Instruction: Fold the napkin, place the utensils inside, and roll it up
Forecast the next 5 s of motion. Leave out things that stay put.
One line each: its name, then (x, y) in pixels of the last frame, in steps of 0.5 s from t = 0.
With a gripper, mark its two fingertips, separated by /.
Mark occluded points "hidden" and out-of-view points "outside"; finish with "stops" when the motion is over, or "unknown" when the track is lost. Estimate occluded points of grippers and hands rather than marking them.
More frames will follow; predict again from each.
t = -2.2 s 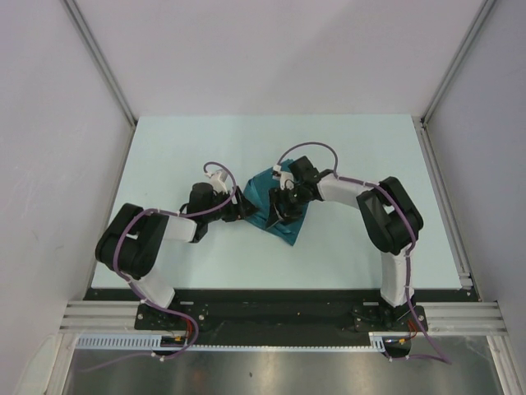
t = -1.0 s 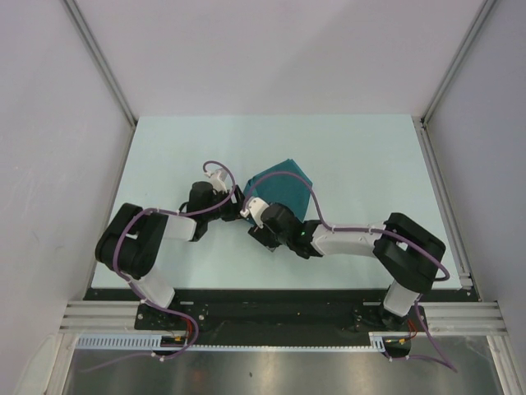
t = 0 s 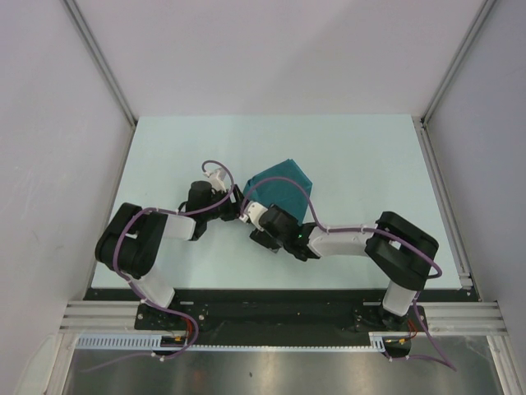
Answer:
robot's left gripper: (243, 210)/(256, 207) (243, 210)/(256, 207) (240, 210)/(253, 206) (226, 214)/(242, 211) (242, 221)/(254, 217) (258, 217)/(268, 213) (257, 214)/(268, 210) (253, 211)/(263, 207) (247, 208)/(258, 204) (235, 202)/(250, 202) (235, 199)/(250, 200)
robot's right gripper: (270, 236)/(281, 219) (275, 231)/(278, 226) (274, 232)/(274, 232) stops

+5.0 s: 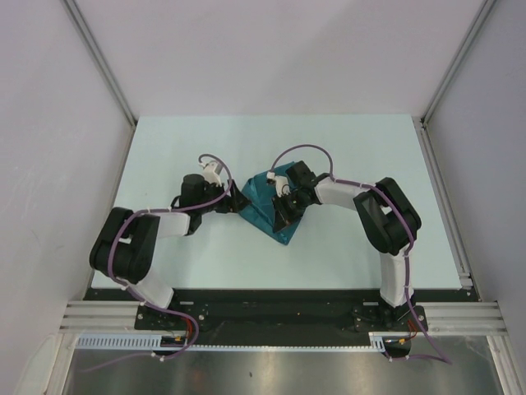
robot's left gripper: (235, 199)/(250, 200) (241, 198)/(249, 199) (246, 200)/(246, 200) (243, 202)/(243, 202) (243, 202)/(243, 202) (243, 201)/(243, 201) (244, 201)/(244, 201) (244, 201)/(244, 201) (239, 198)/(250, 196) (230, 202)/(247, 199) (238, 199)/(247, 197)
robot's right gripper: (274, 231)/(275, 231) (274, 232)/(275, 232) (274, 232)/(274, 232) (274, 232)/(274, 232) (271, 230)/(277, 227) (258, 215)/(270, 202) (256, 227)/(265, 211) (257, 221)/(266, 207) (259, 219)/(262, 214) stops

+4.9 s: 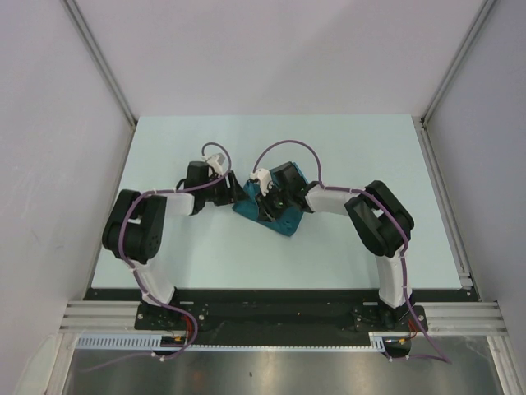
robot's right gripper: (258, 221)/(261, 217) (257, 224)/(262, 218) (263, 217)/(274, 205) (262, 240)/(273, 229) (267, 238)/(279, 227) (268, 234)/(279, 222) (268, 234)/(279, 222) (267, 235)/(277, 221) (264, 233)/(274, 218) (261, 227)/(271, 214) (264, 224)/(266, 222)

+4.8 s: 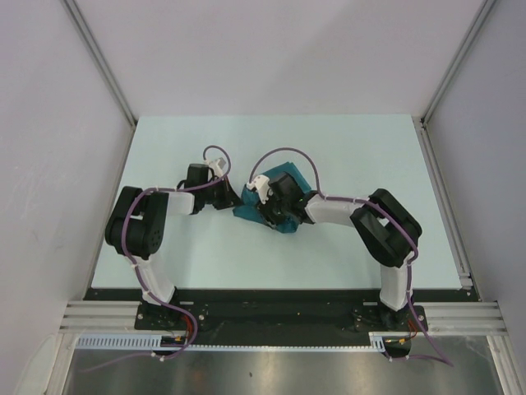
teal cloth napkin: (275, 198) (273, 205) (271, 211) (271, 211) (271, 211) (271, 211) (272, 210) (272, 208) (273, 206) stops
robot's left gripper: (243, 203)/(243, 203) (233, 197)/(245, 193) (224, 211)/(237, 207) (228, 212)/(242, 209) (241, 206)/(250, 205) (246, 210)/(249, 210) (247, 209)/(247, 209) (244, 207)/(244, 207) stops
robot's right gripper: (264, 222)/(269, 216) (262, 235)/(263, 234) (263, 243)/(264, 243) (264, 242)/(265, 241) (264, 241)/(265, 241) (265, 241)/(266, 241) (262, 241)/(267, 240) (265, 229)/(275, 225) (255, 232)/(265, 220) stops

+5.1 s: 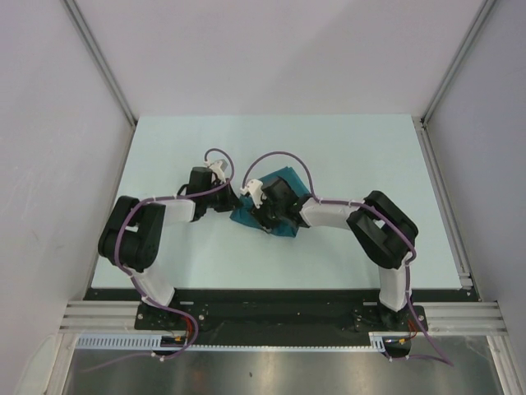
teal cloth napkin: (273, 203) (271, 205) (269, 222) (269, 222) (270, 223) (271, 222) (271, 221) (272, 221) (274, 228) (279, 231) (280, 231)
robot's left gripper: (242, 204)/(242, 204) (232, 195)/(242, 193) (224, 222)/(239, 218) (235, 227)/(241, 226) (238, 227)/(238, 227) (238, 226)/(238, 226) (237, 225)/(237, 225) (234, 222)/(242, 219) (219, 216)/(232, 213) (236, 223)/(246, 226) (244, 225)/(249, 226)
robot's right gripper: (260, 226)/(266, 217) (261, 225)/(261, 225) (258, 246)/(259, 245) (259, 246)/(259, 246) (261, 239)/(269, 234) (243, 248)/(252, 232) (243, 241)/(251, 227) (248, 231)/(248, 231) (249, 240)/(249, 240) (252, 238)/(252, 238) (254, 234)/(254, 234)

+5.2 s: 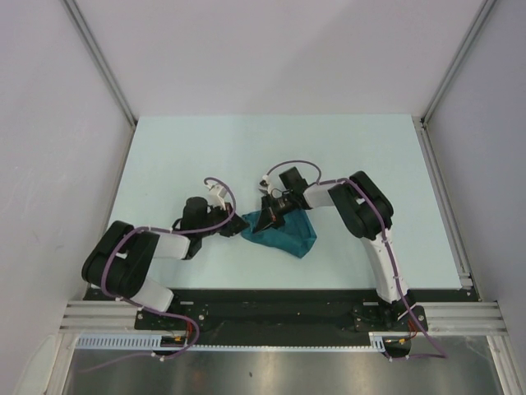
robot's right gripper: (254, 233)/(254, 233) (255, 230)/(260, 232) (269, 221)/(280, 219) (280, 246)/(295, 241) (282, 248)/(296, 240) (277, 247)/(292, 235) (274, 242)/(289, 228) (267, 243)/(279, 230) (274, 245)/(280, 239) (281, 248)/(289, 243) (283, 256)/(291, 251)

